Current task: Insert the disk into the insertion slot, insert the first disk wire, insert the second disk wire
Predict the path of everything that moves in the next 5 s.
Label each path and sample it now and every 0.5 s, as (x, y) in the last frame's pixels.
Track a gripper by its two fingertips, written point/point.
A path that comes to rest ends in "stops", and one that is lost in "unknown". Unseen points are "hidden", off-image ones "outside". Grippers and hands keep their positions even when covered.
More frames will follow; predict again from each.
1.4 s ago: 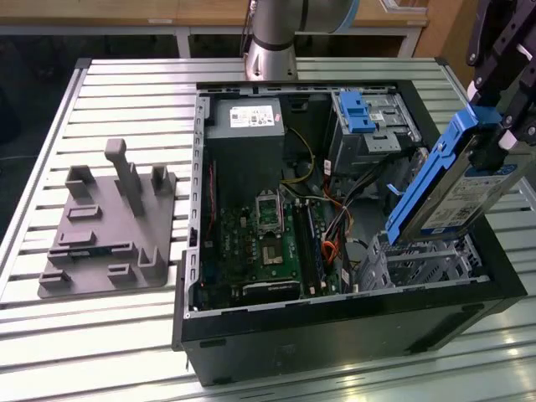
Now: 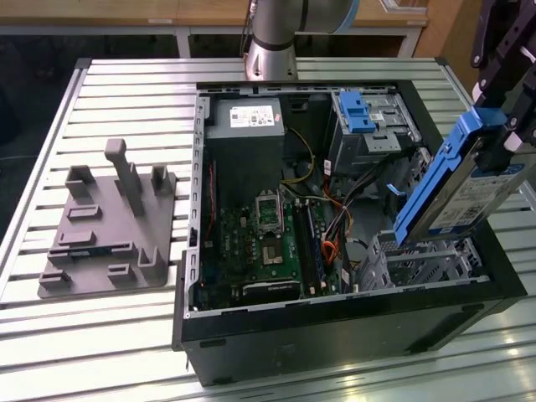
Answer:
gripper: (463, 123)/(480, 141) (463, 123)/(480, 142) (463, 123)/(480, 142) (461, 120)/(477, 139) (460, 118)/(475, 138) (459, 118)/(475, 137) (459, 120)/(474, 139) (458, 122)/(473, 141) (457, 124)/(472, 143) (456, 126)/(470, 145) (455, 127)/(469, 147)

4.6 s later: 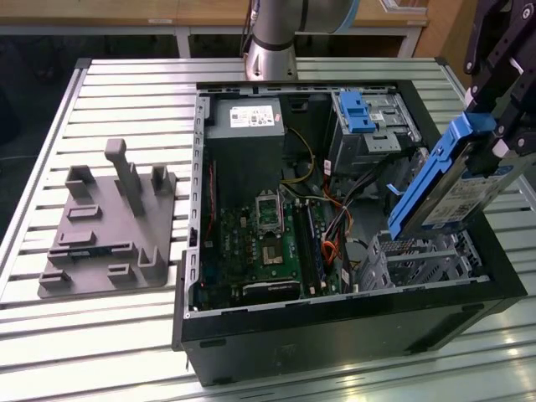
hard disk in blue caddy: (461, 182) (460, 183) (459, 185) (457, 186) (456, 188) (455, 190) (454, 192) (453, 194) (452, 195) stops
gripper: (455, 126)/(470, 145) (454, 128)/(469, 147) (454, 130)/(468, 149) (453, 132)/(467, 151) (452, 133)/(466, 152) (451, 136)/(465, 155) (450, 138)/(464, 157) (448, 140)/(463, 159) (448, 142)/(462, 161) (447, 143)/(461, 162) (445, 146)/(459, 164)

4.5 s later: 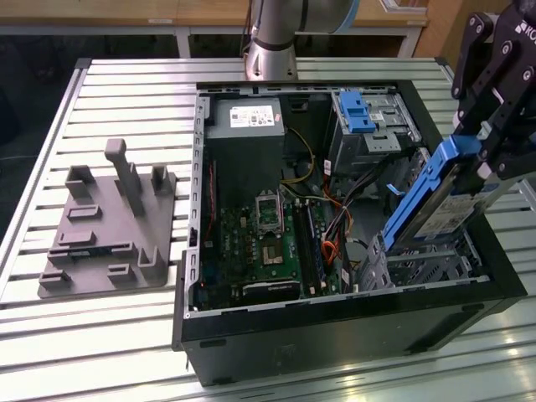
hard disk in blue caddy: (451, 197) (449, 199) (447, 202) (445, 205) (443, 208) (441, 211) (438, 216) (435, 221) (418, 245) (401, 270) (401, 270)
gripper: (447, 143)/(461, 162) (445, 146)/(459, 164) (444, 149)/(458, 167) (442, 151)/(456, 170) (441, 155)/(454, 173) (439, 159)/(452, 177) (436, 164)/(449, 182) (433, 170)/(445, 188) (429, 171)/(445, 195) stops

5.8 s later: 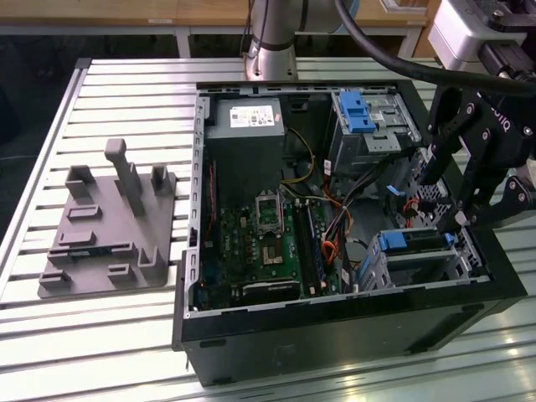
gripper: (427, 167)/(448, 198) (425, 166)/(446, 196) (421, 160)/(441, 189) (415, 153)/(435, 180) (407, 141)/(425, 167) (411, 139)/(430, 165) (417, 143)/(437, 168) (422, 149)/(442, 173) (428, 153)/(449, 175) (433, 153)/(454, 174) (439, 155)/(461, 175)

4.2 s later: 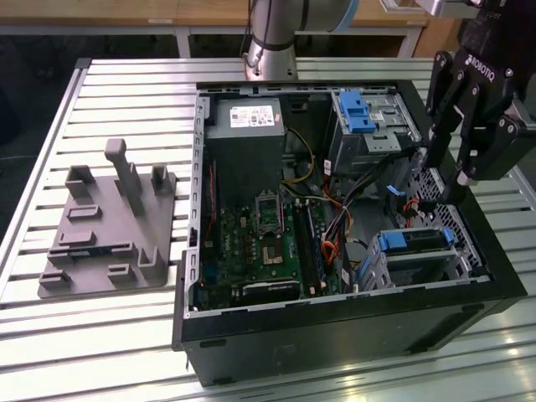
gripper: (430, 153)/(451, 175) (435, 153)/(456, 174) (441, 156)/(463, 176) (440, 161)/(460, 180) (441, 163)/(461, 182) (440, 165)/(459, 184) (438, 167)/(458, 186) (439, 168)/(459, 186) (432, 164)/(452, 182) (427, 163)/(446, 180) (426, 168)/(443, 183)

